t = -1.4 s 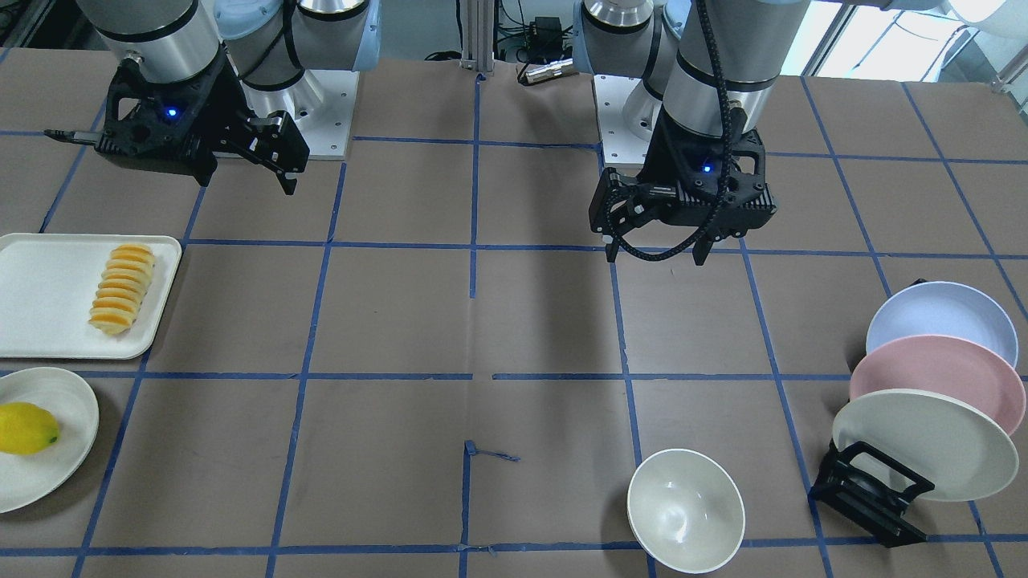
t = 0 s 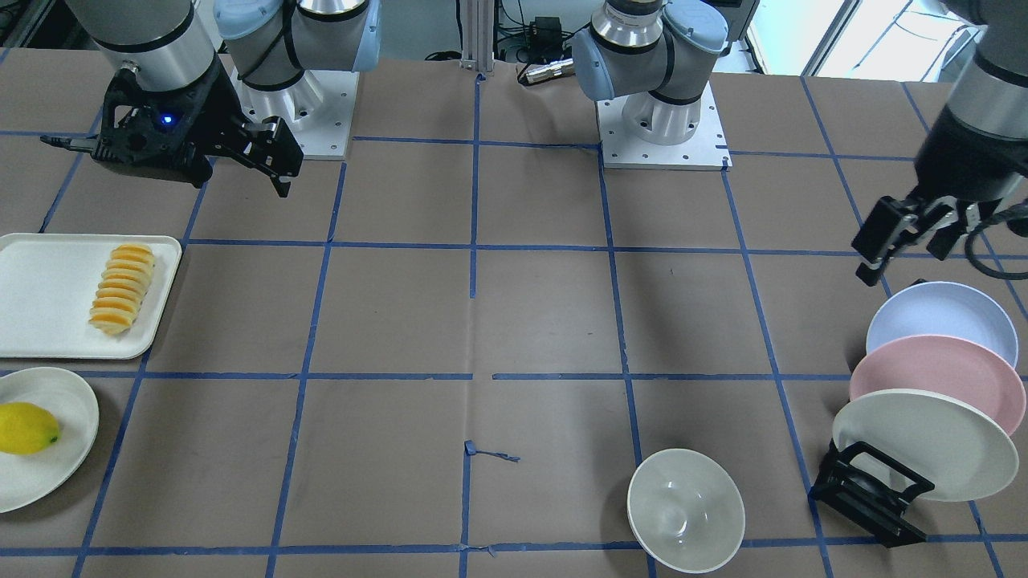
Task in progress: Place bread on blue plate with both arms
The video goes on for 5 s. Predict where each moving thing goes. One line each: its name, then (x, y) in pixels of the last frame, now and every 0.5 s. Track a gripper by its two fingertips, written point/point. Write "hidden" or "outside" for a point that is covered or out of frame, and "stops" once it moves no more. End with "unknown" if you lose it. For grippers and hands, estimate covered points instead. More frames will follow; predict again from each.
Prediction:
sliced yellow bread loaf: (122, 287) (122, 287) (122, 287) (122, 287) (122, 287) (122, 287) (122, 287) (122, 287) (121, 285) (116, 274) (137, 272)
blue plate: (941, 329) (941, 329) (941, 329) (941, 329) (948, 326) (949, 306) (917, 249) (806, 230) (668, 287) (540, 342) (477, 368)
robot's left gripper: (934, 256)/(868, 280) outside/(1001, 271) (1019, 259)/(992, 300) (1002, 275)/(977, 314) (984, 294)/(980, 301) (1002, 278)/(1002, 278) (980, 211)/(980, 211) (866, 225)/(866, 225) (730, 283)/(730, 283) (569, 334)/(569, 334) (526, 354)/(526, 354)
robot's right gripper: (285, 192)/(208, 183) (273, 197)/(195, 188) (180, 217)/(101, 212) (110, 257)/(39, 258) (99, 297)/(34, 299) (114, 311)/(54, 312) (139, 302)/(82, 304) (137, 297)/(80, 298) (138, 305)/(84, 304) (128, 298)/(105, 297) (111, 279)/(96, 277)

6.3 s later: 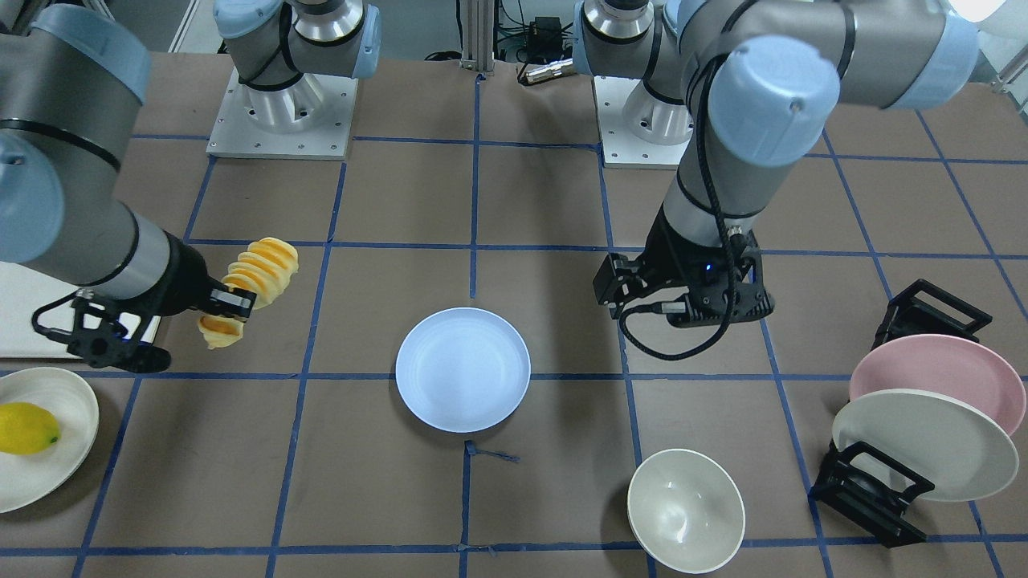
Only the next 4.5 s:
sliced yellow bread loaf: (249, 292) (350, 315) (447, 338) (449, 349) (451, 360) (453, 371) stops
robot's left gripper: (686, 307)/(615, 314) (709, 243)/(632, 248) (712, 211)/(635, 215) (716, 200)/(638, 204) (721, 193)/(642, 196) (724, 187)/(645, 190) stops
robot's right gripper: (243, 313)/(233, 310) (365, 322)/(356, 320) (445, 356)/(435, 354) (461, 373)/(452, 372) (467, 377)/(459, 377) (485, 375)/(440, 376) (472, 368)/(409, 368) (342, 329)/(270, 326) (275, 227)/(196, 219) (279, 200)/(201, 193)

